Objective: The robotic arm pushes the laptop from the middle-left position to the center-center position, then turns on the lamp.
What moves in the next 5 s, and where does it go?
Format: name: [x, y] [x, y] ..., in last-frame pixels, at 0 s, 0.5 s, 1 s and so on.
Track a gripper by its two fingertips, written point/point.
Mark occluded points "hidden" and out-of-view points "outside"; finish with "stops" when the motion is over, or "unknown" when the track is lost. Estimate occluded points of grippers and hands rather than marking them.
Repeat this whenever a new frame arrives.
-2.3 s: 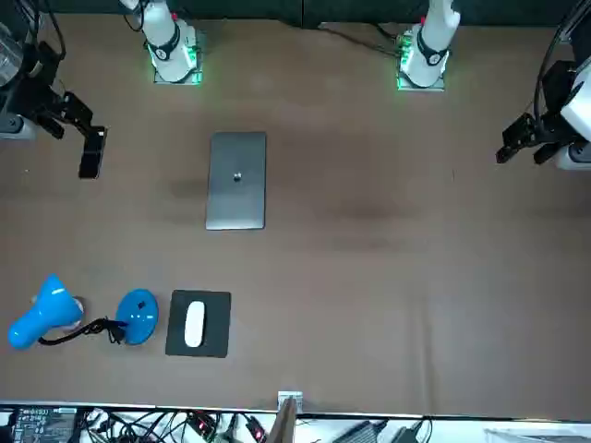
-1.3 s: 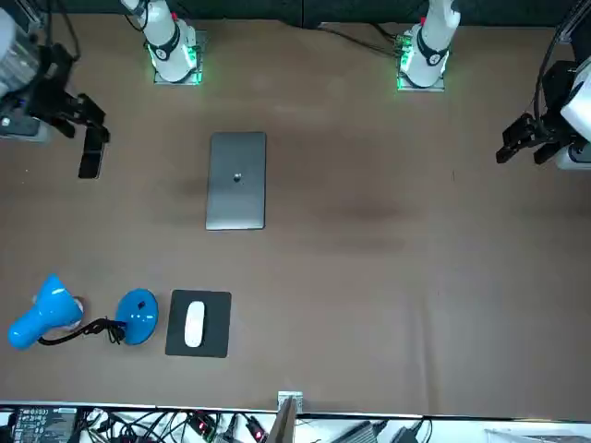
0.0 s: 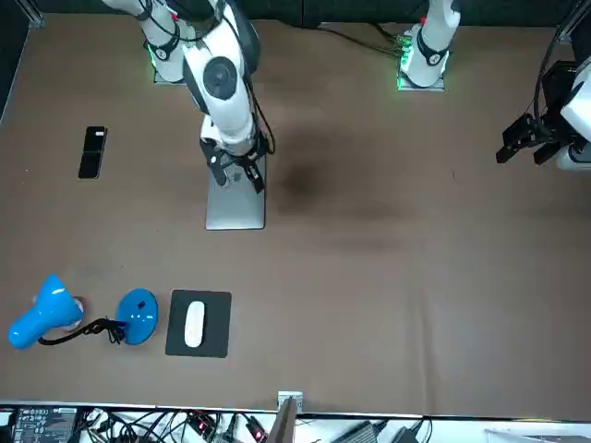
silver closed laptop: [236, 180] [236, 180] [236, 180] [236, 180] [235, 180] [227, 180] [214, 181] [201, 182] [188, 182] [179, 183] [172, 184]
left gripper: [258, 192]/[262, 187] [262, 196]/[266, 193] [267, 200]/[271, 198] [270, 202]/[273, 202] [263, 201]/[267, 201] [251, 202]/[255, 202] [238, 205]/[241, 205] [224, 207]/[228, 207] [211, 210]/[215, 210] [201, 212]/[205, 212] [194, 214]/[198, 214]

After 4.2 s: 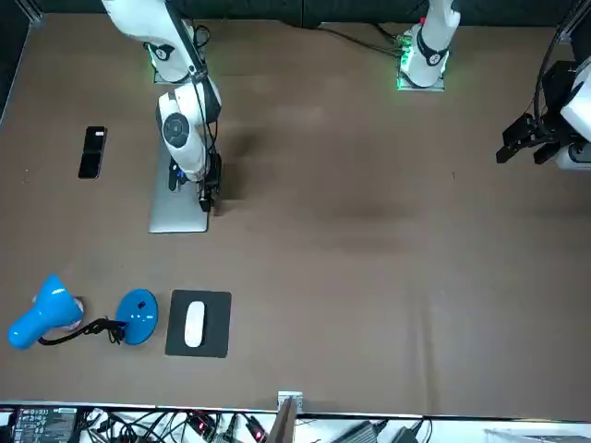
left gripper: [205, 211]/[209, 211] [198, 213]/[201, 213] [192, 217]/[196, 217] [190, 227]/[194, 226] [187, 236]/[192, 234] [181, 254]/[185, 252] [172, 277]/[176, 274] [163, 299]/[167, 296] [160, 302]/[164, 299] stops

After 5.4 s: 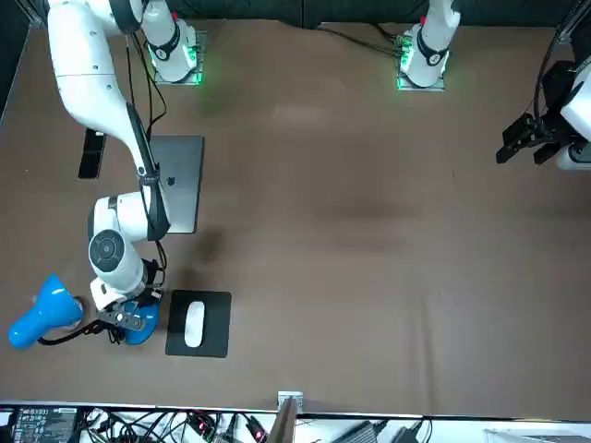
left gripper: [154, 302]/[158, 299] [153, 303]/[156, 300] [151, 304]/[155, 301] [151, 305]/[155, 302] [151, 305]/[155, 302] [152, 305]/[155, 302] [154, 304]/[158, 301] [165, 298]/[168, 294] [179, 282]/[181, 277] [166, 252]/[173, 247] [96, 213]/[127, 214]

